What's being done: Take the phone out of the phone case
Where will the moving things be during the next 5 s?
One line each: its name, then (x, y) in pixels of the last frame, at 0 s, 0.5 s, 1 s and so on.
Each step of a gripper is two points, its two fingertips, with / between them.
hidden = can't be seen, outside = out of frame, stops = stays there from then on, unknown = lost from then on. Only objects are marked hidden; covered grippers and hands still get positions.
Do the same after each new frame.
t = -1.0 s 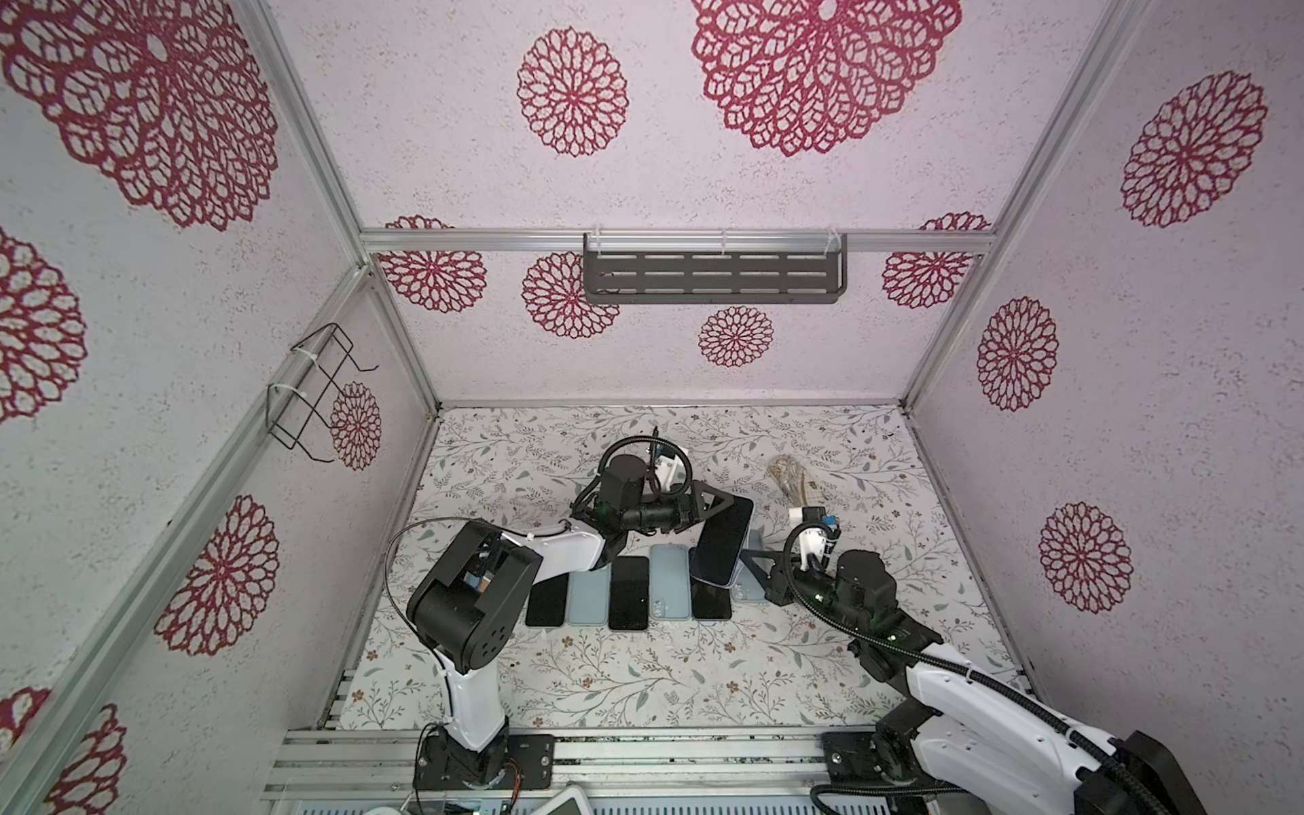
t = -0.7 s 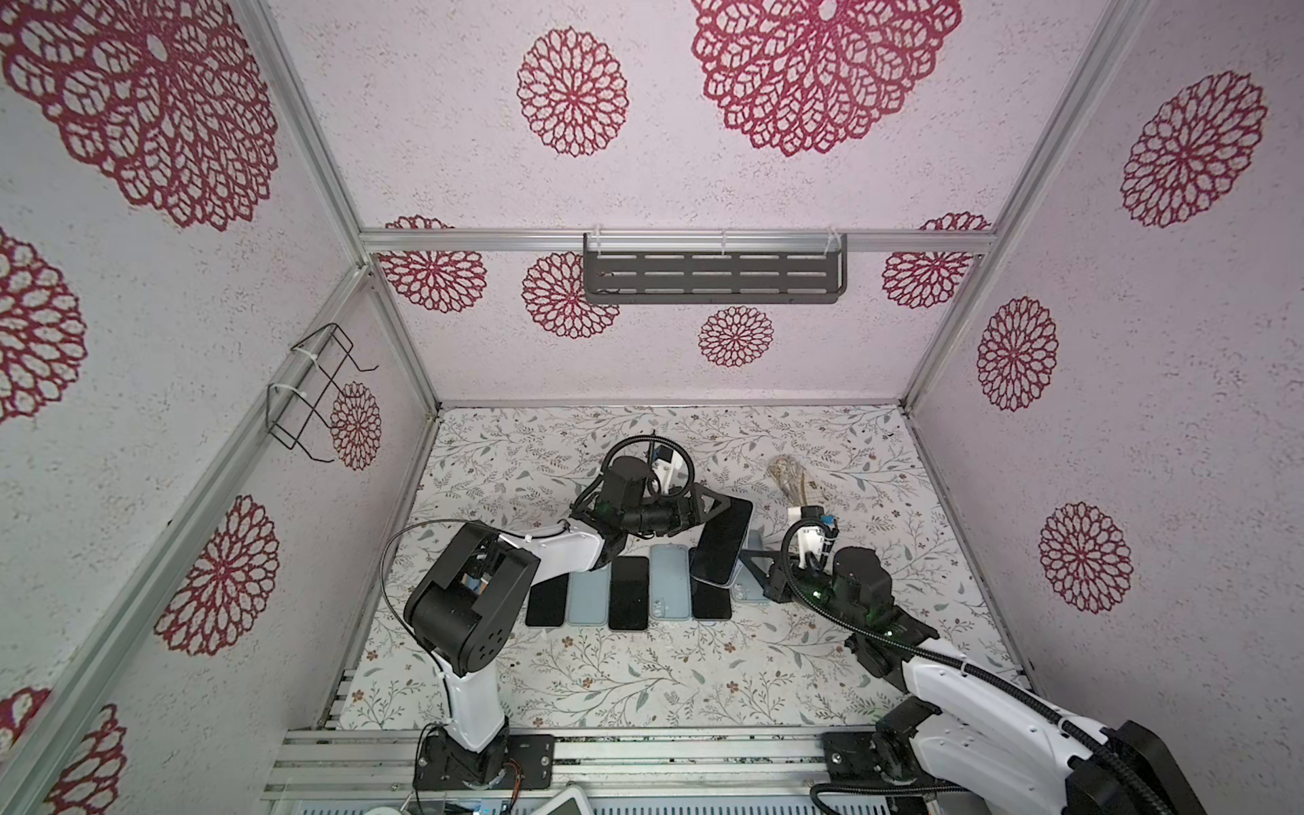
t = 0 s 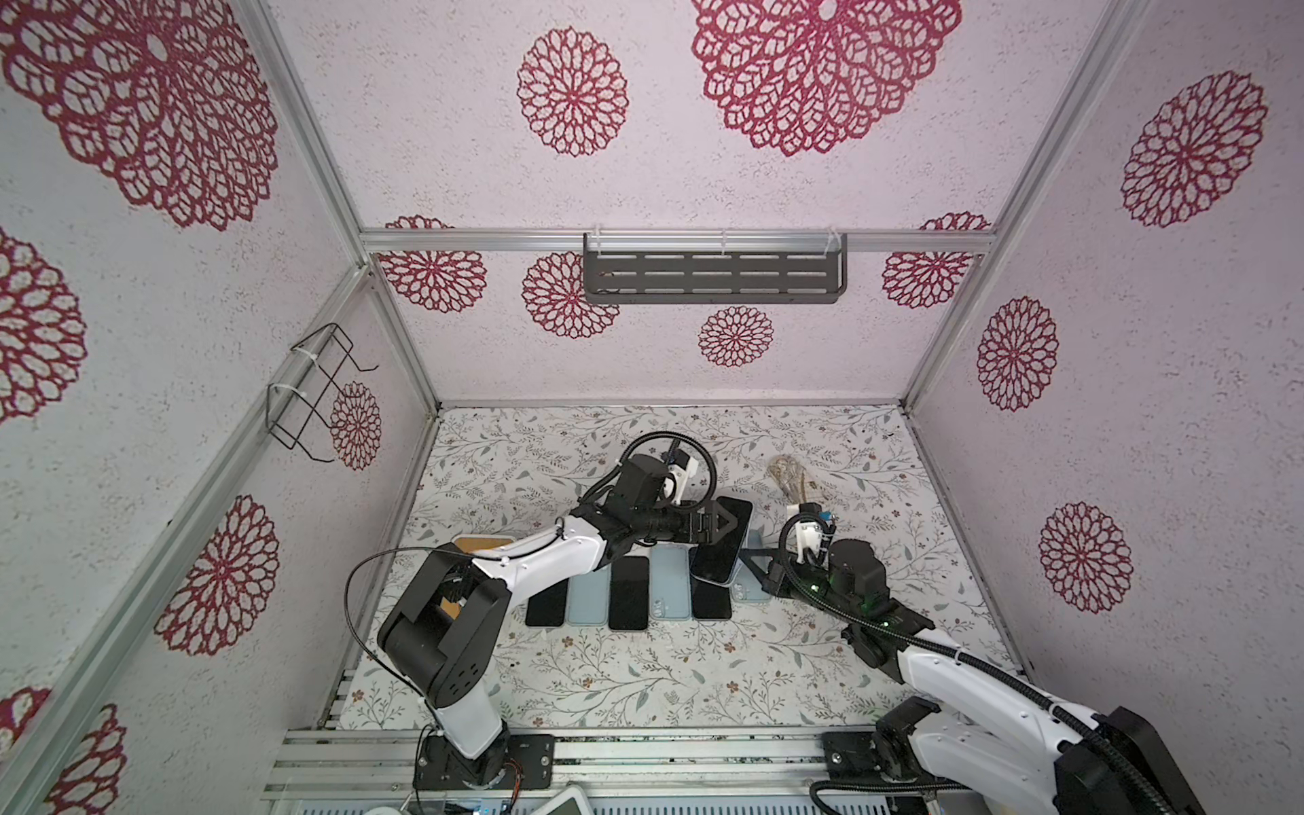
black phone: (721, 540) (721, 540) (721, 540) (721, 540) (722, 540) (730, 546) (741, 602) (748, 634) stops
light blue phone case: (721, 540) (721, 540) (721, 540) (721, 540) (722, 540) (734, 538) (772, 523) (786, 548) (792, 563) stops
robot's left gripper: (698, 522)/(735, 523) (699, 545)/(738, 555) (701, 557)/(735, 569) (701, 557)/(734, 568) (702, 556)/(735, 567) (705, 556)/(737, 567) (728, 563)/(744, 569) (726, 564)/(760, 572) (711, 553)/(755, 561) (688, 549)/(734, 557) (666, 546)/(713, 554)
robot's right gripper: (741, 553)/(742, 554) (740, 554)/(741, 554) (740, 554)/(741, 554) (740, 554)/(740, 554) (742, 554)/(743, 554) (757, 552)/(758, 552) (796, 530)/(797, 530) (814, 552)/(815, 552) (816, 567)/(817, 567) (798, 567)/(814, 567) (761, 563)/(807, 558)

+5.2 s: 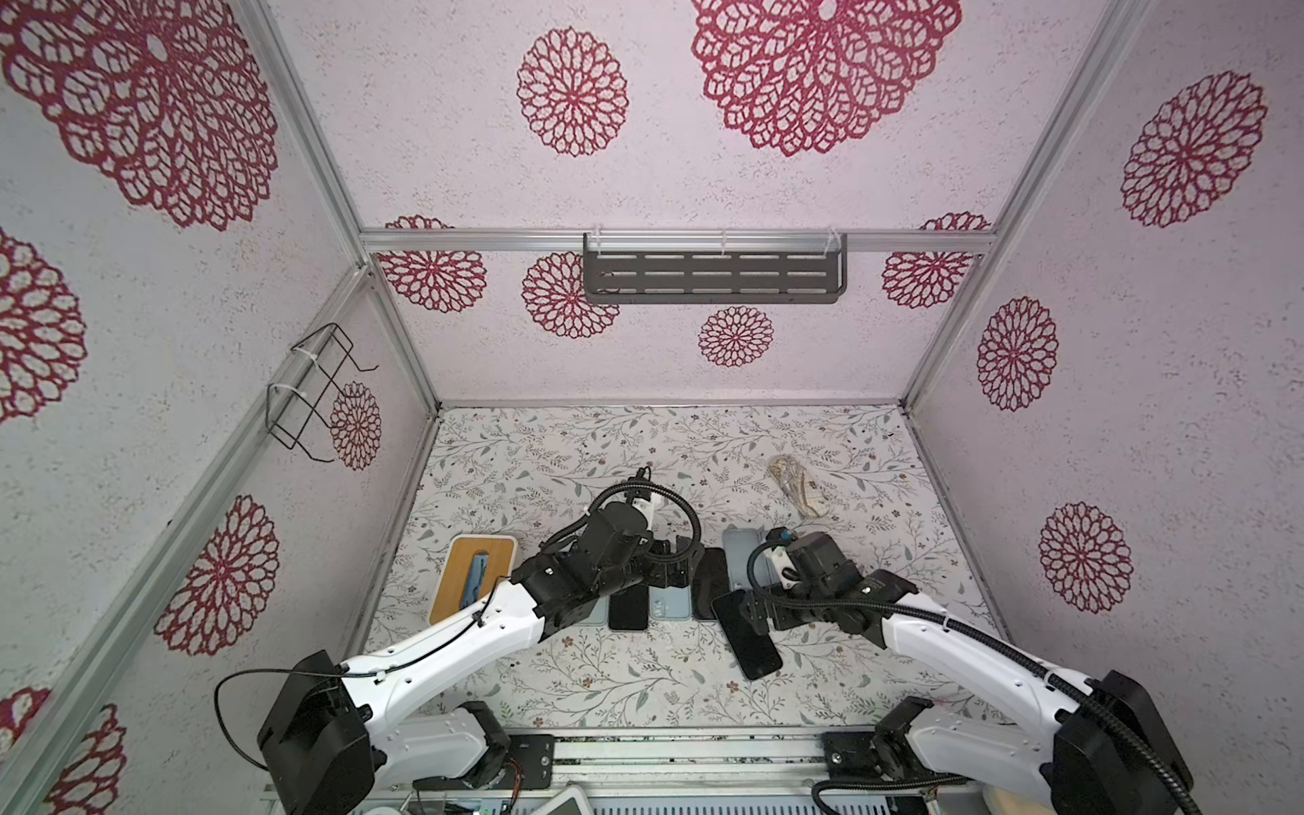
black phone: (748, 634) (748, 634) (748, 634) (750, 634) (762, 628) (807, 588) (832, 565) stops
robot's left gripper: (655, 543)/(702, 549) (647, 540)/(695, 546) (646, 544)/(693, 549) (645, 543)/(692, 548) (642, 542)/(690, 547) (636, 543)/(683, 546) (629, 546)/(675, 547) (627, 545)/(673, 546) (613, 546)/(659, 545) (468, 549)/(515, 521) (429, 564)/(480, 541)
robot's right gripper: (742, 608)/(787, 596) (726, 643)/(770, 624) (723, 646)/(765, 626) (728, 642)/(761, 626) (742, 625)/(778, 613) (793, 570)/(831, 570) (819, 563)/(856, 561) (810, 557)/(846, 555) (812, 540)/(860, 540) (850, 526)/(902, 539) (850, 520)/(901, 531)

